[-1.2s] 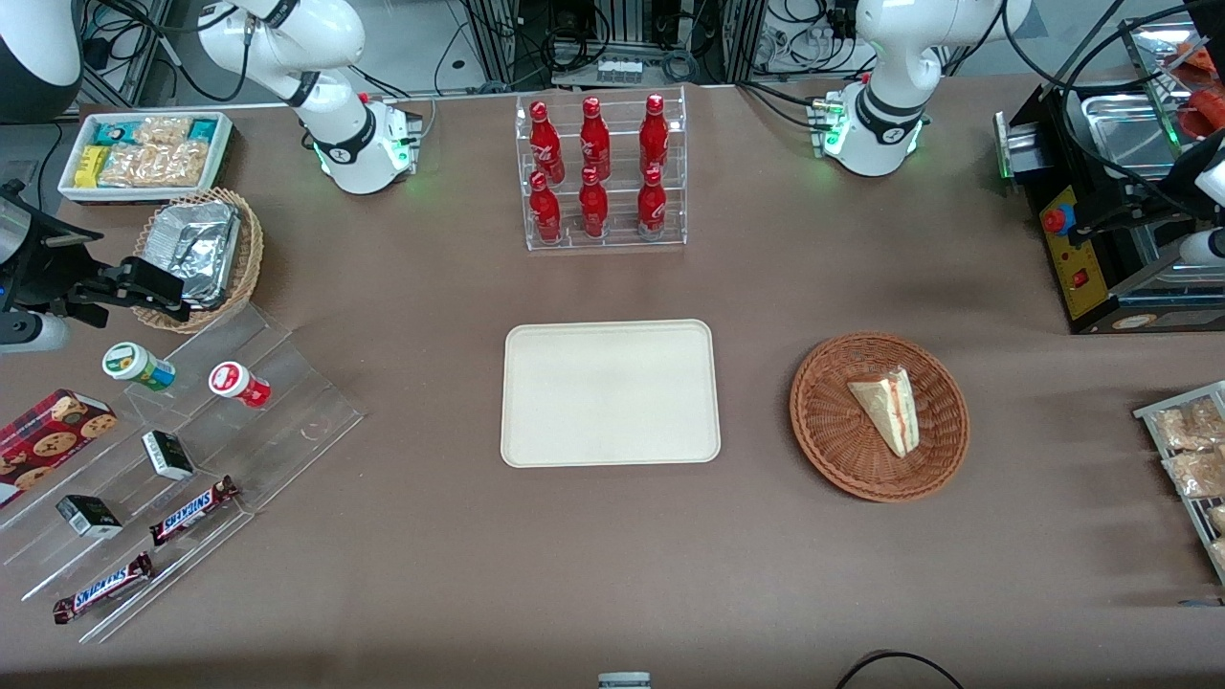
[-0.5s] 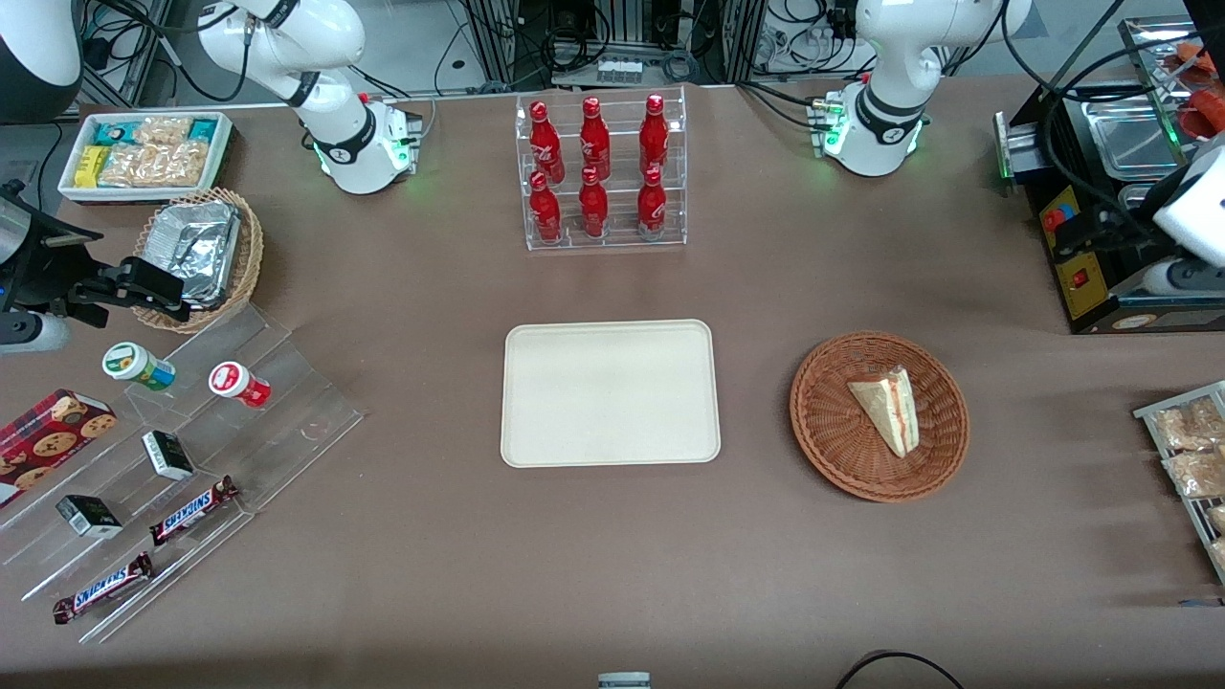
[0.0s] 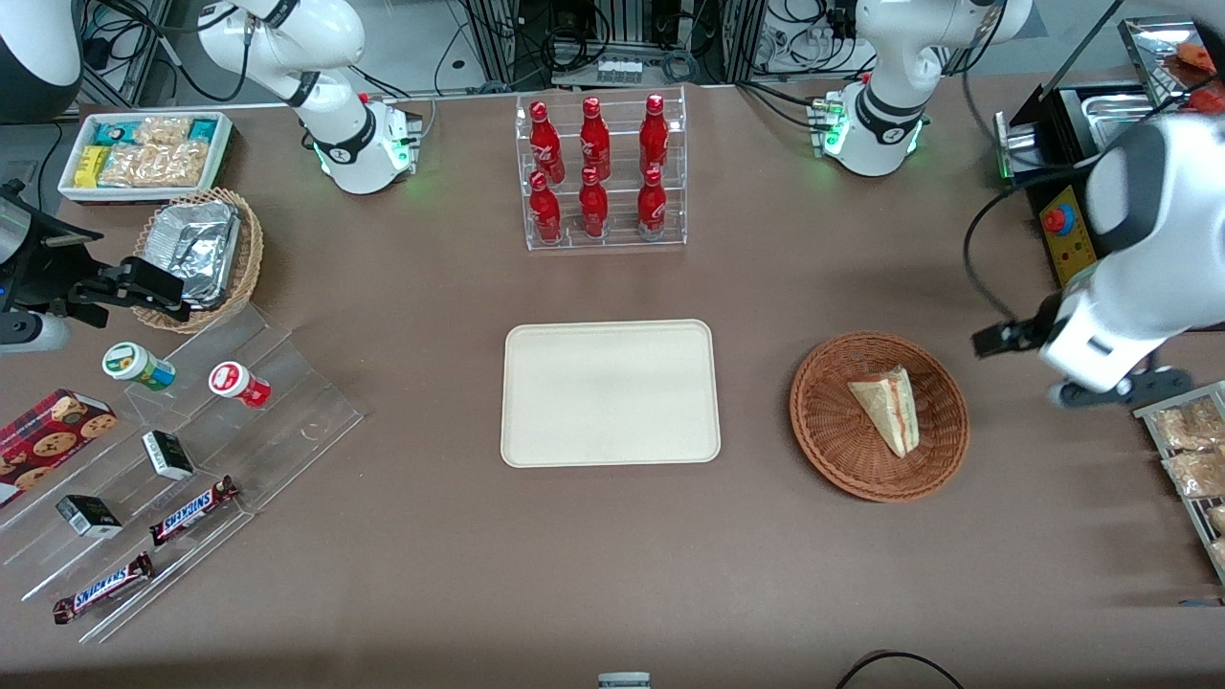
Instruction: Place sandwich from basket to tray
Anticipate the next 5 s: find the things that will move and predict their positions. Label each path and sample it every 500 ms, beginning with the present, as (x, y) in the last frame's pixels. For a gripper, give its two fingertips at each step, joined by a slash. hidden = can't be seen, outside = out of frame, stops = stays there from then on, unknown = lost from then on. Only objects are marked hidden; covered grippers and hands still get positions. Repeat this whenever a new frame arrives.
triangular sandwich: (888, 408) (888, 408) (888, 408) (889, 407) (891, 406) (888, 402) (877, 389) (801, 392) (721, 395) (651, 398) (645, 399)
gripper: (983, 352)/(1052, 341) (936, 403)/(986, 375) (892, 400)/(937, 375) (877, 398)/(922, 375) (873, 401)/(907, 383) (896, 382)/(910, 375) (881, 367)/(890, 363) (750, 369)/(759, 366) (675, 376)/(684, 375) (646, 379)/(654, 379) (643, 379)/(651, 378)

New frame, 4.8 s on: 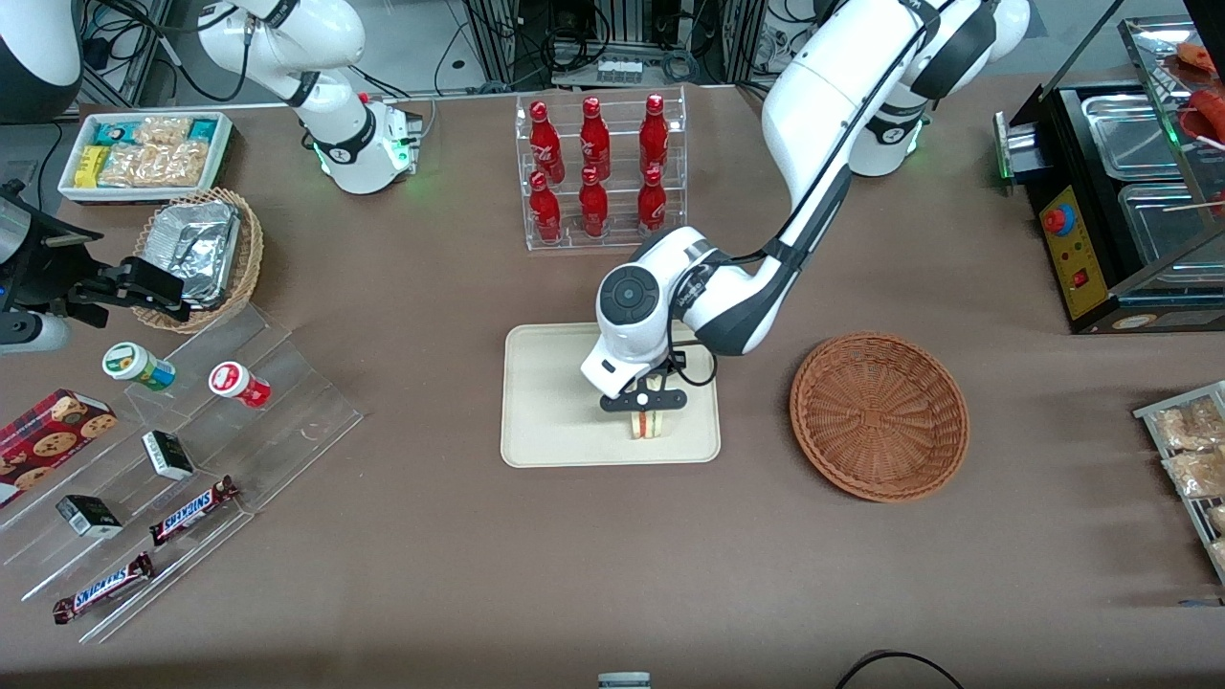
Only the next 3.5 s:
gripper: (643, 379)/(651, 378) (632, 382)/(660, 380) (626, 375)/(682, 367) (727, 348)/(791, 325) (867, 300)/(941, 280) (1005, 252)/(1085, 245) (1049, 238)/(1129, 231) (1045, 241)/(1125, 235)

